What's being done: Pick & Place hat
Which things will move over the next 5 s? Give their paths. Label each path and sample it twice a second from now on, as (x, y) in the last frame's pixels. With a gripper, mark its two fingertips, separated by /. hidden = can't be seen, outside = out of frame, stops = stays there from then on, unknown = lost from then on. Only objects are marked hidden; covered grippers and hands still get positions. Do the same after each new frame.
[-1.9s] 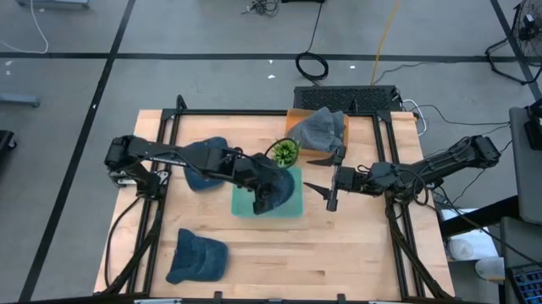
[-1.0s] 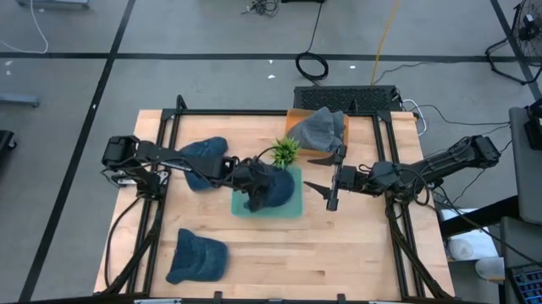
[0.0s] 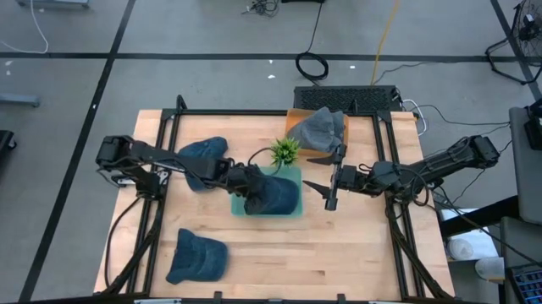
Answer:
robot's left gripper: (257, 187)/(262, 199) (243, 169)/(252, 186) (232, 164)/(240, 181) (223, 155)/(227, 180) (208, 160)/(216, 185) (201, 151)/(213, 173) (206, 175)/(210, 198) (185, 186)/(192, 204) (178, 186)/(187, 204) (180, 177)/(189, 198) (190, 176)/(199, 197)
robot's right gripper: (303, 180)/(307, 161) (303, 180)/(306, 161) (303, 181)/(306, 162) (295, 189)/(297, 170) (288, 196)/(290, 177) (290, 202)/(291, 182) stops

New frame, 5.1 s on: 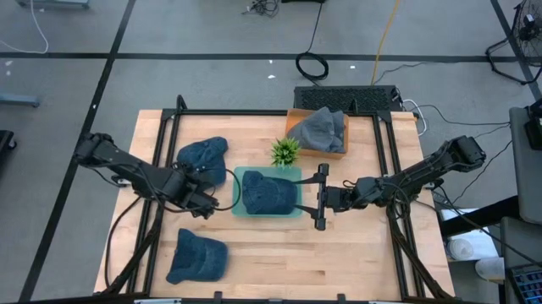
dark blue baseball cap: (203, 164) (203, 164) (203, 164) (203, 164) (204, 162) (204, 158) (215, 153) (225, 148) (234, 147) (243, 146) (252, 145)
robot's left gripper: (191, 173)/(200, 194) (195, 175)/(204, 195) (199, 174)/(208, 193) (199, 173)/(208, 192) (197, 172)/(205, 185) (196, 175)/(197, 175) (198, 166)/(198, 167) (203, 156)/(203, 156) (210, 144)/(210, 144) (219, 148)/(219, 148) (230, 154)/(230, 154)

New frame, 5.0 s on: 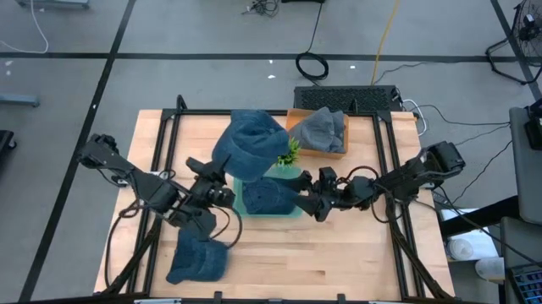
dark blue baseball cap: (252, 145) (268, 151) (277, 156) (282, 159) (286, 165) (290, 175) (293, 184) (284, 191) (267, 197) (263, 198) (261, 196)
robot's left gripper: (230, 154)/(230, 154) (252, 163)/(253, 163) (259, 163)/(259, 163) (258, 171)/(260, 173) (243, 185)/(254, 198) (219, 173)/(239, 195) (238, 186)/(248, 215) (238, 159)/(241, 187) (241, 160)/(240, 186) (250, 166)/(250, 191) (249, 181)/(248, 194)
robot's right gripper: (287, 195)/(281, 182) (286, 191)/(279, 182) (286, 183)/(282, 178) (283, 190)/(283, 189) (282, 193)/(282, 193) (304, 216)/(304, 216) (319, 221)/(319, 221) (308, 216)/(308, 216) (292, 212)/(292, 212) (286, 214)/(286, 214) (287, 207)/(287, 207)

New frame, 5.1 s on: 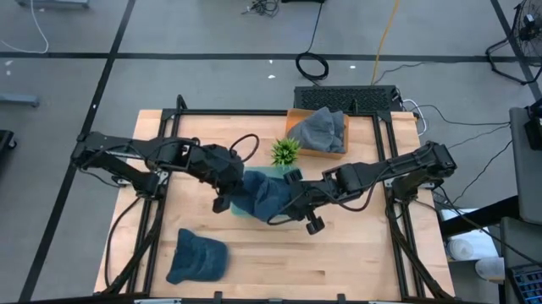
dark blue baseball cap: (261, 196) (251, 197) (235, 184) (233, 164) (240, 156) (243, 151) (242, 161) (253, 170) (267, 178) (269, 183) (268, 186)
robot's left gripper: (248, 188)/(248, 193) (234, 195)/(234, 195) (225, 180)/(224, 181) (224, 152)/(224, 152) (232, 143)/(232, 143) (238, 140)/(238, 141) (235, 150)/(235, 150) (250, 159)/(251, 159) (269, 169)/(269, 170) (274, 177)/(274, 177) (264, 198)/(266, 200)
robot's right gripper: (287, 208)/(287, 208) (281, 214)/(281, 211) (275, 197)/(276, 174) (289, 151)/(304, 130) (303, 138)/(316, 114) (303, 132)/(317, 108) (302, 126)/(317, 105) (301, 128)/(315, 106) (300, 133)/(314, 110) (295, 140)/(307, 117) (294, 141)/(305, 118)

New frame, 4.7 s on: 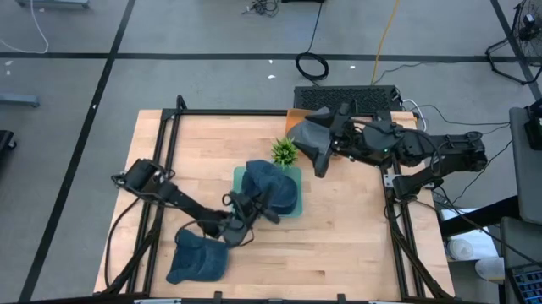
dark blue baseball cap: (269, 185) (268, 187) (266, 189) (267, 190) (266, 190) (265, 190) (264, 191) (265, 192) (268, 193) (269, 200) (269, 200)
robot's left gripper: (270, 185)/(270, 185) (256, 202)/(262, 206) (255, 199)/(268, 211) (268, 198)/(281, 213) (251, 197)/(262, 210) (250, 190)/(258, 200) (247, 197)/(252, 206) (257, 200)/(259, 203) (262, 197)/(263, 198) (267, 204)/(269, 207) (264, 198)/(268, 205)

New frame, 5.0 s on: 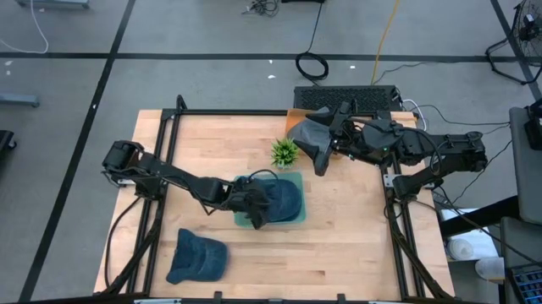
robot's left gripper: (264, 198)/(268, 205) (261, 187)/(267, 201) (238, 199)/(240, 217) (216, 201)/(220, 209) (196, 216)/(208, 223) (178, 244)/(195, 250) (184, 262)/(200, 269) (184, 259)/(200, 263) (194, 258)/(208, 263) (203, 260)/(204, 260) (200, 250)/(201, 250)
robot's right gripper: (294, 140)/(306, 117) (295, 142)/(306, 119) (296, 144)/(307, 120) (296, 144)/(307, 120) (296, 144)/(307, 121) (297, 146)/(308, 123) (298, 154)/(307, 130) (288, 188)/(293, 165) (288, 209)/(289, 185) (287, 211)/(288, 187) (289, 215)/(290, 191)

